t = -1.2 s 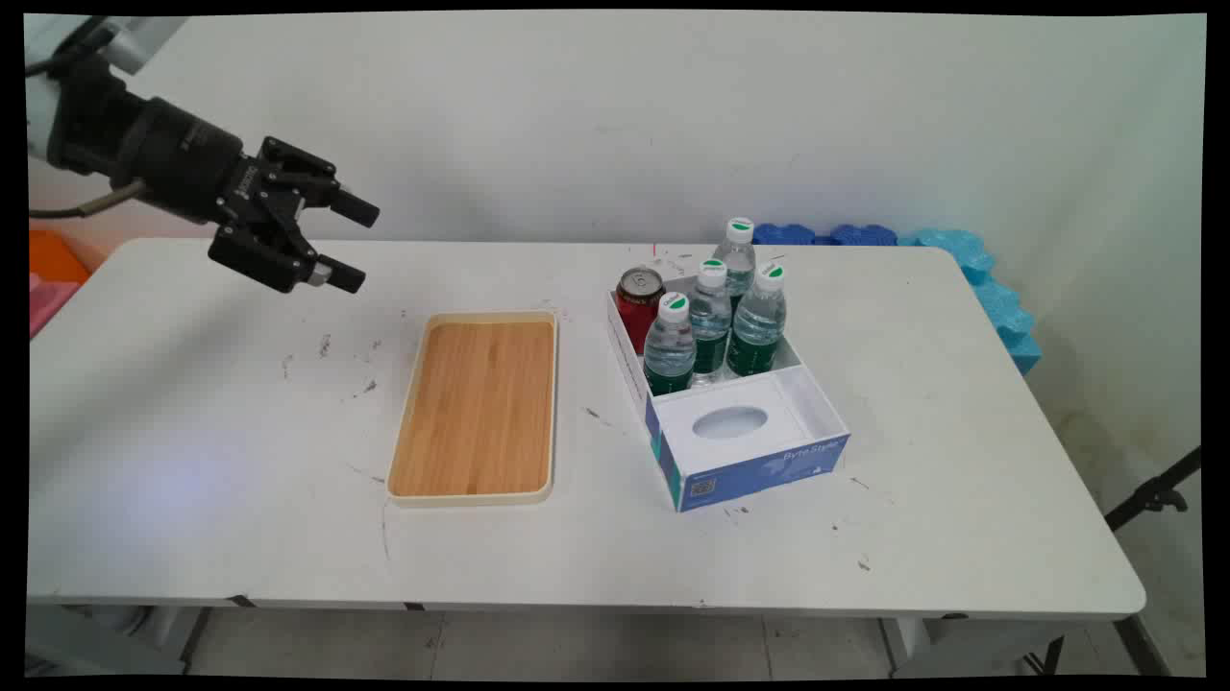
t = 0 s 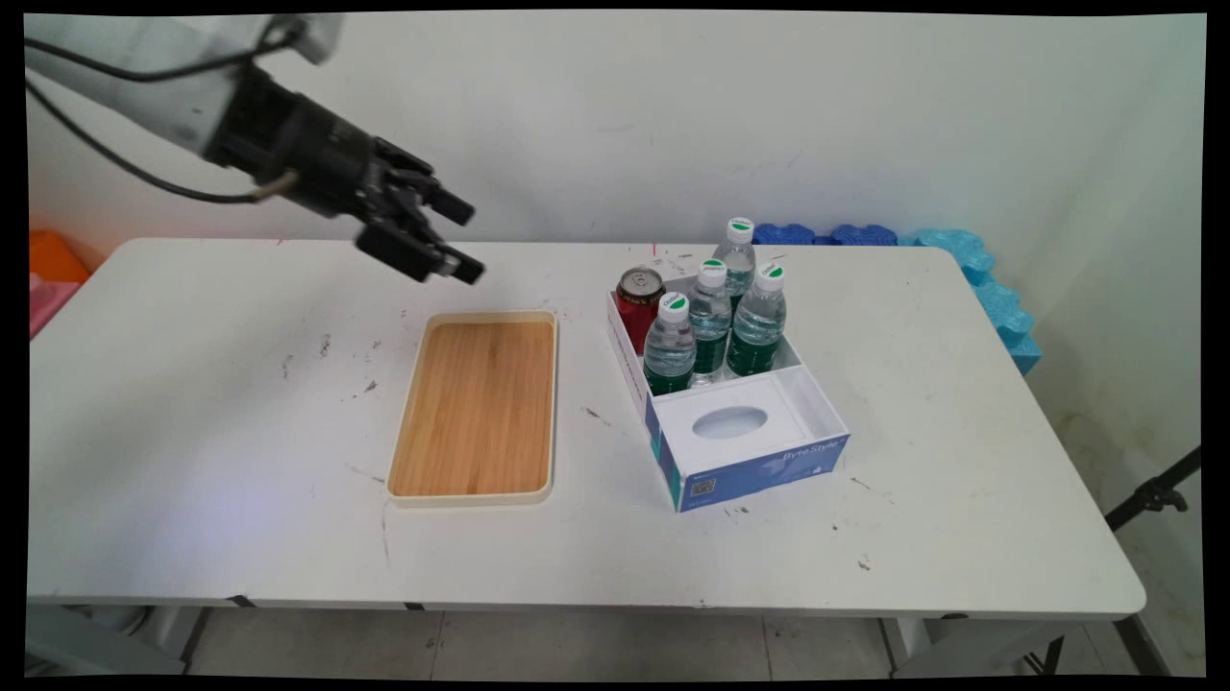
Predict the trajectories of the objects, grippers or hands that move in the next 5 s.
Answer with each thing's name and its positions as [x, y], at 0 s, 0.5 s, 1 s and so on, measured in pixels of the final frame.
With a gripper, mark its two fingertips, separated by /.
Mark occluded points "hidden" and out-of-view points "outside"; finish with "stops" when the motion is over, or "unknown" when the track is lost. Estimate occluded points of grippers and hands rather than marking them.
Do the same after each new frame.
water bottle with green label: [669, 353] [669, 353] [669, 353] [669, 353] [669, 353] [669, 353] [671, 355] [676, 349] [664, 319] [607, 279] [551, 238]
black robot gripper: [479, 273]/[471, 215] [541, 302]/[531, 247] [604, 332]/[592, 278] [651, 355]/[637, 303] [665, 364]/[652, 313] [679, 374]/[666, 322] [689, 379]/[677, 333] [692, 369]/[680, 330] [677, 336]/[666, 298] [621, 294]/[610, 255] [565, 251]/[555, 213]

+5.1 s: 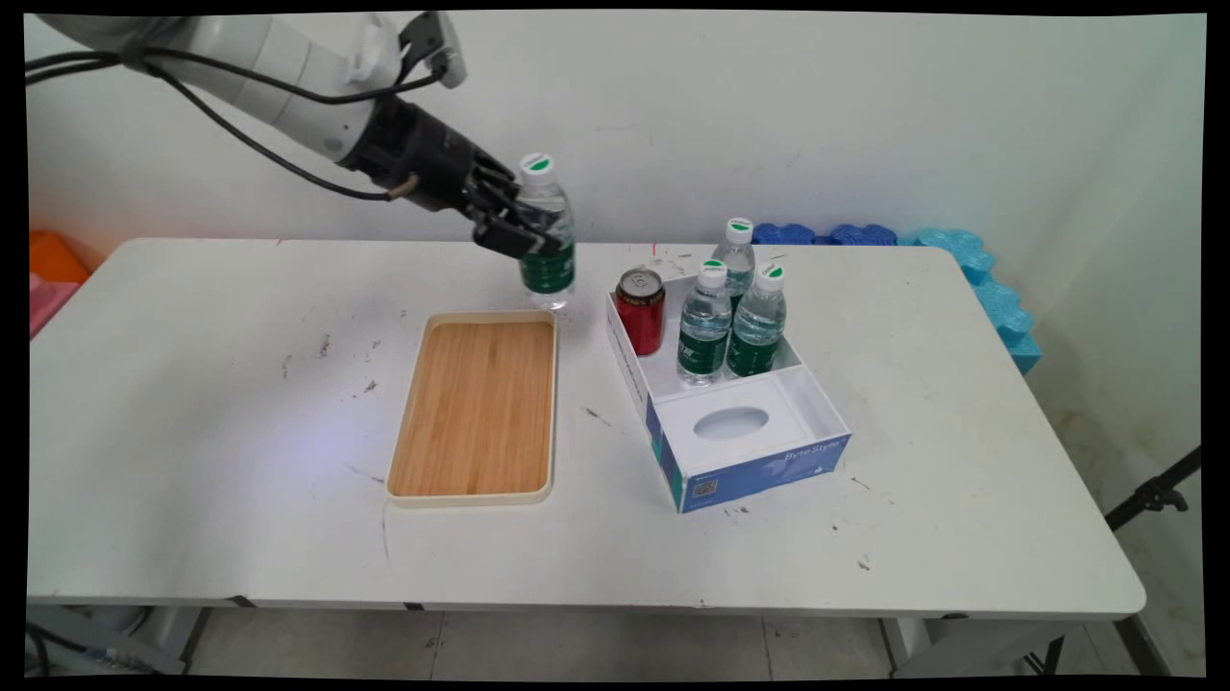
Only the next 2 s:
water bottle with green label: [544, 232] [526, 251] [508, 269] [495, 286] [497, 293]
black robot gripper: [557, 246]/[548, 207] [539, 263]/[531, 226] [520, 280]/[515, 244] [506, 295]/[502, 261] [509, 304]/[505, 268]

